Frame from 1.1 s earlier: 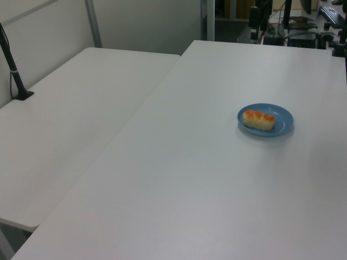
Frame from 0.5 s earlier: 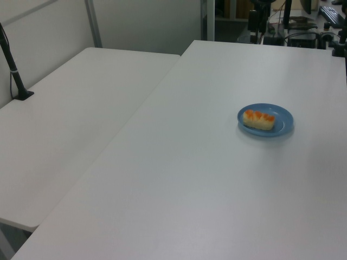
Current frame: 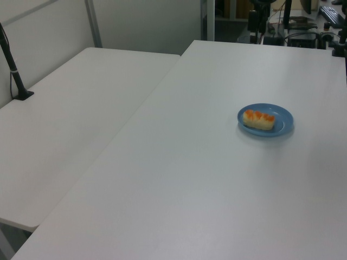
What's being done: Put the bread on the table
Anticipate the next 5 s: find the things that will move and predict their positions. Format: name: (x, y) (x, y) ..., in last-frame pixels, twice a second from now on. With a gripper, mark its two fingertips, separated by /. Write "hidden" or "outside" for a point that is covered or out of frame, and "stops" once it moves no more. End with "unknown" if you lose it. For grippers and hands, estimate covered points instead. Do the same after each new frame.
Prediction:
bread loaf with orange top: (259, 120) (259, 120) (259, 120) (259, 120) (259, 120) (258, 121) (254, 109) (248, 85) (223, 83) (208, 108) (207, 112)
gripper: (262, 33)/(254, 42) (262, 34)/(254, 43) (262, 45)/(255, 56) (264, 71)/(258, 83) (265, 97)/(259, 110) (261, 112)/(256, 124) (258, 122)/(256, 127) (252, 92)/(251, 95) (222, 84)/(221, 86) (208, 112)/(206, 116) (206, 96)/(200, 108)

